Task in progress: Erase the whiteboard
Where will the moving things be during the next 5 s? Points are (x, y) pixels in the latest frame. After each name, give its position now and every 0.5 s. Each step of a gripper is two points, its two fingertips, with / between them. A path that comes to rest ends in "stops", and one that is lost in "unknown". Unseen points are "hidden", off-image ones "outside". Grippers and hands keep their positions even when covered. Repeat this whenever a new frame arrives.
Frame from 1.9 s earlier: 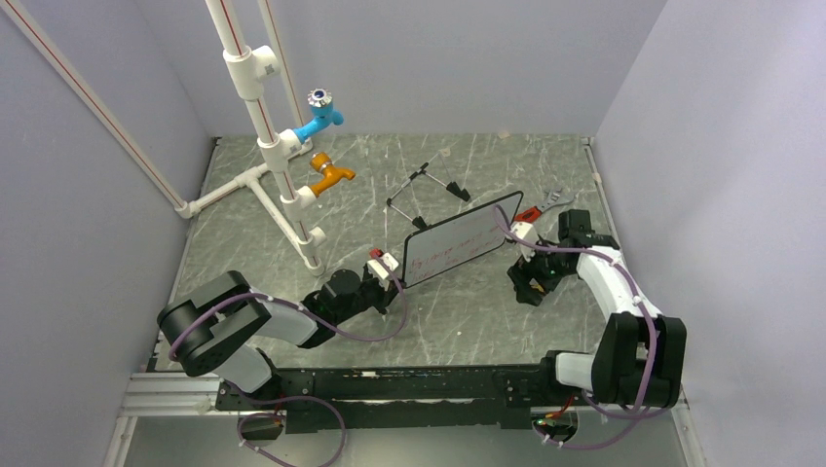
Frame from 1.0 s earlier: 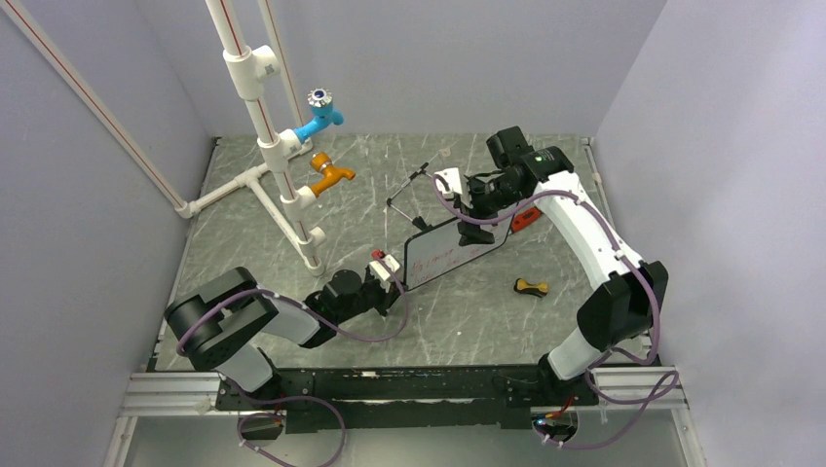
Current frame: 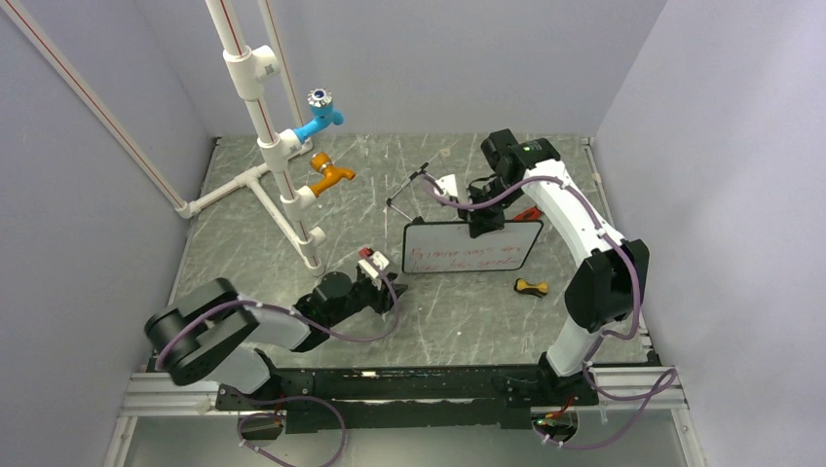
whiteboard with red writing: (471, 246) (512, 227) (550, 257) (495, 264) (481, 261) (500, 259) (496, 267) (486, 271) (480, 274) stops
yellow and black bone-shaped eraser: (530, 286) (530, 286) (530, 286) (480, 301) (461, 307) (463, 308) hidden (416, 281) (416, 271) (418, 246) (416, 262)
robot's left gripper: (397, 276)/(407, 286) (396, 281)/(411, 299) (388, 286)/(404, 306) (389, 294)/(403, 318) (433, 308)/(437, 340) (466, 297)/(463, 326) (463, 304)/(459, 322) (447, 316)/(447, 317) (408, 269)/(408, 270) (421, 246)/(422, 246) (419, 270)/(419, 270)
robot's right gripper: (472, 235)/(472, 235) (512, 213)/(512, 212) (552, 250)/(553, 249) (495, 248)/(496, 248) (480, 243)/(480, 242) (497, 248)/(497, 247) (497, 248)/(498, 247) (496, 248)/(497, 247) (471, 258)/(472, 257) stops

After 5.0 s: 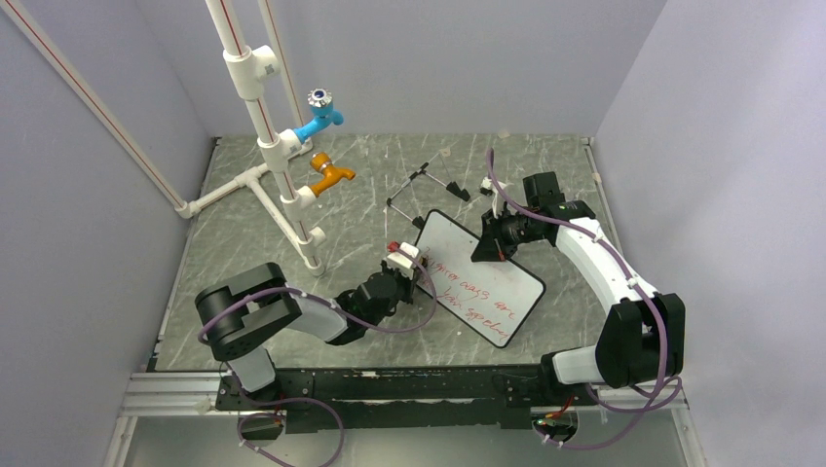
yellow and black bone-shaped eraser: (416, 263) (418, 252) hidden hidden hidden hidden hidden hidden hidden (428, 250) (427, 254)
robot's left gripper: (419, 269)/(419, 269) (420, 253)/(420, 254) (422, 258)/(422, 258) (423, 251)/(423, 251) (424, 249)/(425, 250) (411, 267)/(411, 267) (412, 250)/(413, 250) (414, 274)/(414, 274) (415, 271)/(415, 271) (429, 254)/(429, 255) (425, 264)/(426, 264)

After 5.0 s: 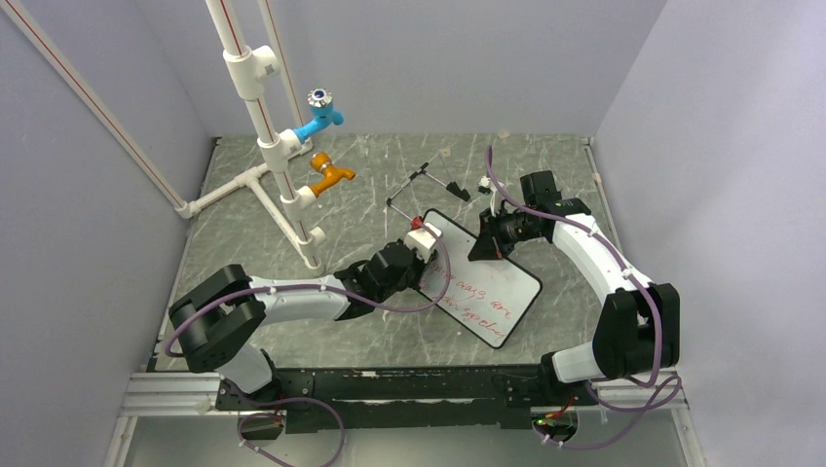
yellow and black bone-shaped eraser: (427, 254) hidden hidden (416, 250) (414, 258) (412, 268) hidden hidden hidden hidden hidden
robot's left gripper: (427, 261)/(427, 261) (417, 276)/(418, 277) (415, 266)/(415, 266) (413, 258)/(413, 258) (415, 269)/(415, 269) (412, 279)/(412, 279) (421, 274)/(422, 274) (429, 270)/(429, 270) (430, 284)/(431, 285) (431, 277)/(431, 277) (433, 271)/(433, 271)

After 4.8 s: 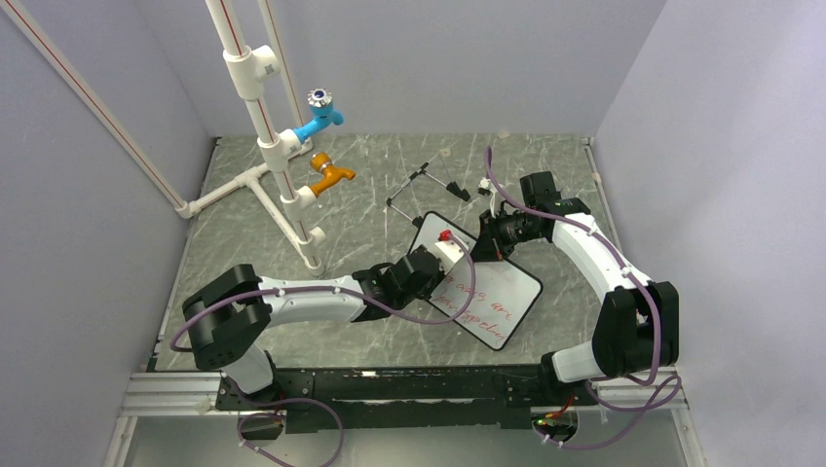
yellow and black bone-shaped eraser: hidden hidden hidden (421, 277) hidden hidden (421, 261) hidden hidden hidden hidden
robot's left gripper: (436, 267)/(436, 267) (420, 288)/(420, 288) (417, 290)/(418, 290) (423, 283)/(423, 283) (416, 293)/(416, 293) (429, 287)/(429, 287) (429, 272)/(429, 273) (425, 269)/(425, 269) (439, 283)/(439, 283) (434, 282)/(434, 282) (427, 295)/(428, 295)

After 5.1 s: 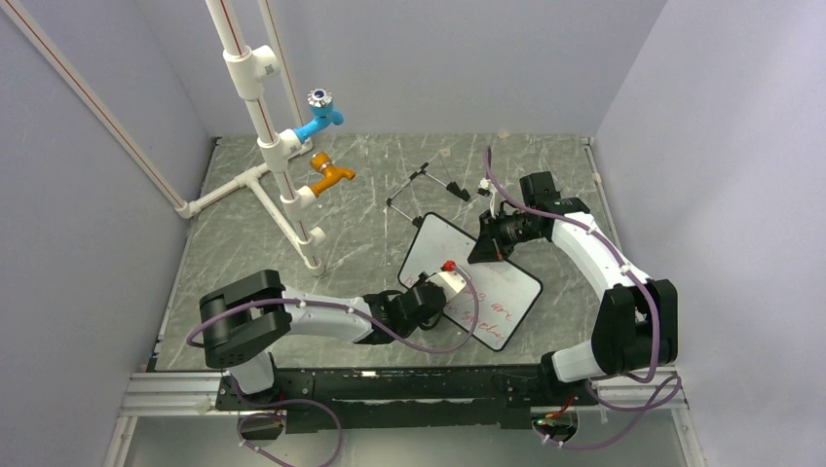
robot's left gripper: (431, 289)/(432, 289) (442, 277)/(442, 277) (437, 286)/(438, 286) (435, 298)/(435, 298) (439, 294)/(439, 294) (447, 283)/(447, 283) (438, 293)/(438, 293) (435, 294)/(435, 294) (446, 279)/(447, 279) (444, 292)/(444, 292) (445, 296)/(445, 296)

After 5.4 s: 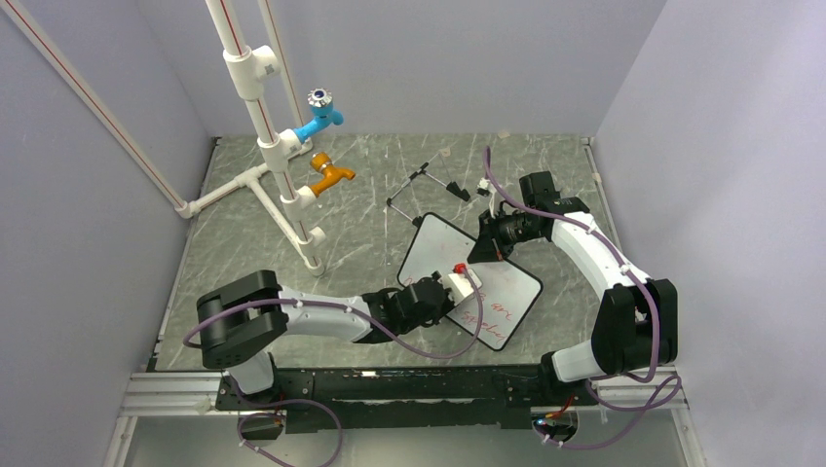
robot's left gripper: (451, 291)/(451, 291) (465, 284)/(465, 284) (457, 313)/(457, 313) (455, 304)/(455, 304) (447, 305)/(447, 305) (447, 307)/(447, 308) (444, 304)/(445, 304) (454, 301)/(455, 301) (472, 297)/(472, 297) (460, 310)/(460, 310) (479, 303)/(479, 304)

